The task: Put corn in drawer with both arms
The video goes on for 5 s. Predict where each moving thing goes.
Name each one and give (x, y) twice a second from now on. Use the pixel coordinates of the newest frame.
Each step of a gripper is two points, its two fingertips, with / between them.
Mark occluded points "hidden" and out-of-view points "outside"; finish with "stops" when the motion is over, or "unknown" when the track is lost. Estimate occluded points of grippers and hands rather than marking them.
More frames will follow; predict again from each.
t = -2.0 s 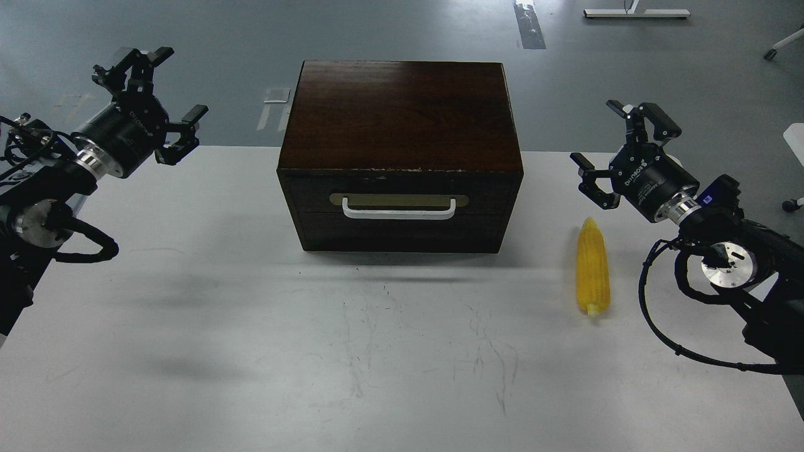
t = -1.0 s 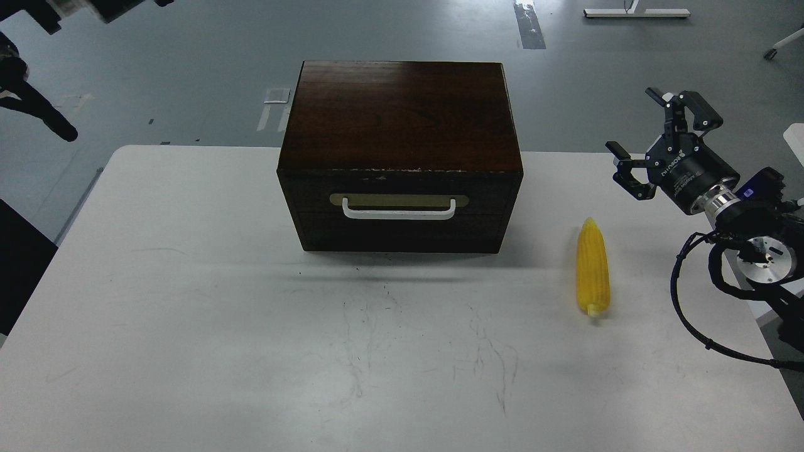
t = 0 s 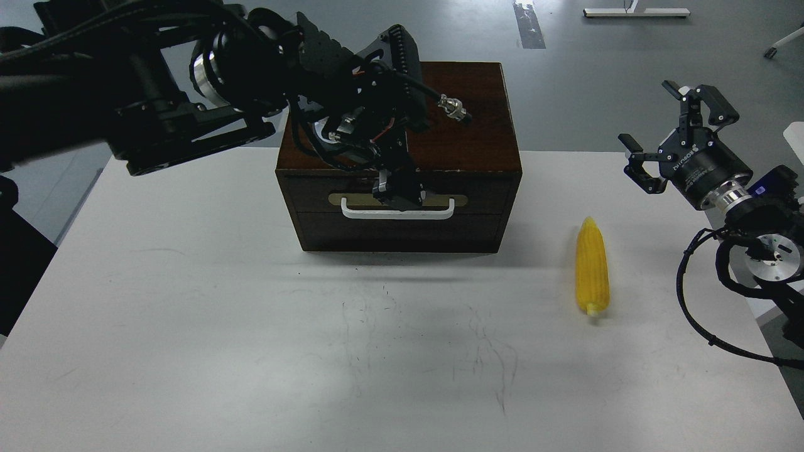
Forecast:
wooden drawer with white handle: (398, 191) (398, 191) (398, 191) (398, 191) (398, 191) (398, 191) (398, 195) (398, 209) (397, 220) (397, 228) (397, 229)
robot's left gripper: (429, 190)/(421, 129) (436, 224)/(444, 163) (413, 244)/(424, 187) (404, 251)/(414, 194) (397, 255)/(407, 200) (391, 259)/(400, 204) (385, 272)/(397, 217) (376, 305)/(392, 248) (366, 325)/(385, 265) (363, 336)/(383, 275) (398, 288)/(411, 219)
robot's right gripper: (668, 84)/(626, 133) (672, 83)/(629, 132) (672, 84)/(629, 132) (673, 84)/(630, 132) (672, 85)/(629, 133) (674, 85)/(631, 133) (676, 85)/(633, 133) (677, 84)/(634, 132) (685, 81)/(641, 129) (689, 79)/(644, 128) (691, 78)/(646, 128)

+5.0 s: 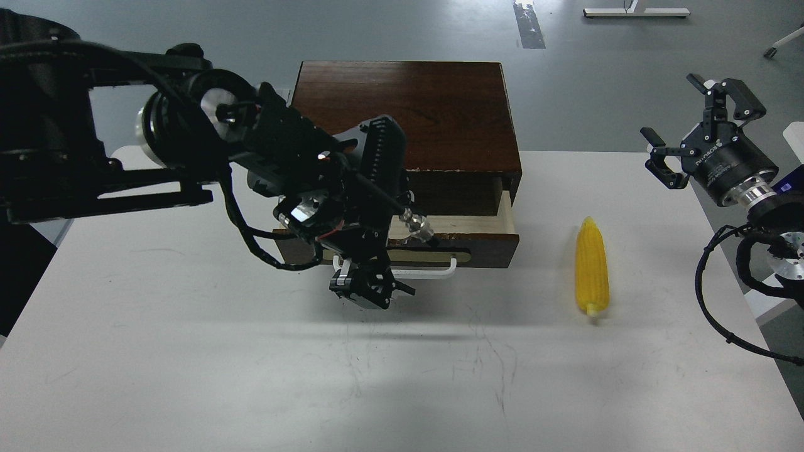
yellow corn cob: (592, 267) (592, 267) (592, 267) (592, 267) (592, 267) (592, 267) (592, 267) (593, 211) (569, 109) (420, 95) (371, 137)
robot's left gripper: (400, 287)/(412, 218) (428, 6)/(396, 37) outside/(250, 41) (223, 18)/(251, 75) (227, 18)/(256, 76) (228, 19)/(256, 76) (227, 19)/(256, 76) (224, 19)/(252, 76) (224, 18)/(252, 75) (213, 8)/(243, 67) (210, 6)/(240, 65)
robot's right gripper: (692, 78)/(647, 127) (695, 79)/(650, 128) (707, 74)/(667, 127) (666, 146)/(690, 174) (608, 248)/(643, 259) (580, 262)/(615, 272) (575, 270)/(603, 277) (583, 272)/(595, 275) (564, 128)/(578, 128) (420, 123)/(431, 108) (398, 167)/(403, 144)

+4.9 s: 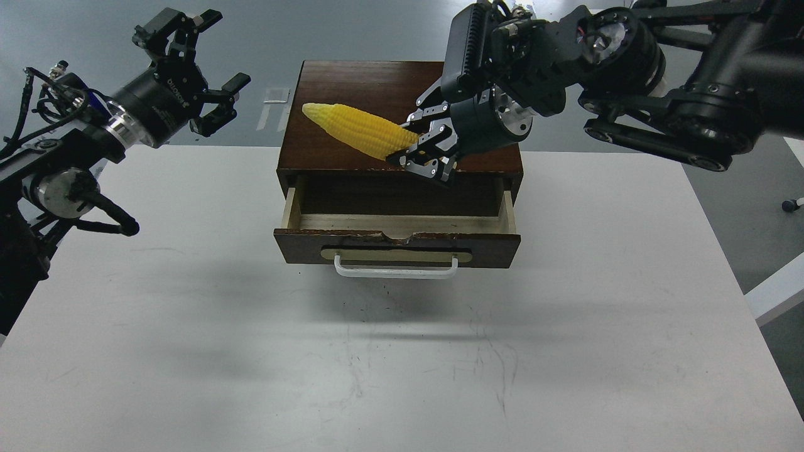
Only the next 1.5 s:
yellow corn cob: (371, 133) (378, 171) (387, 190) (396, 209)
robot's right gripper: (400, 158)/(405, 136) (409, 202)/(414, 171) (410, 220)/(416, 171) (379, 167)/(402, 116)

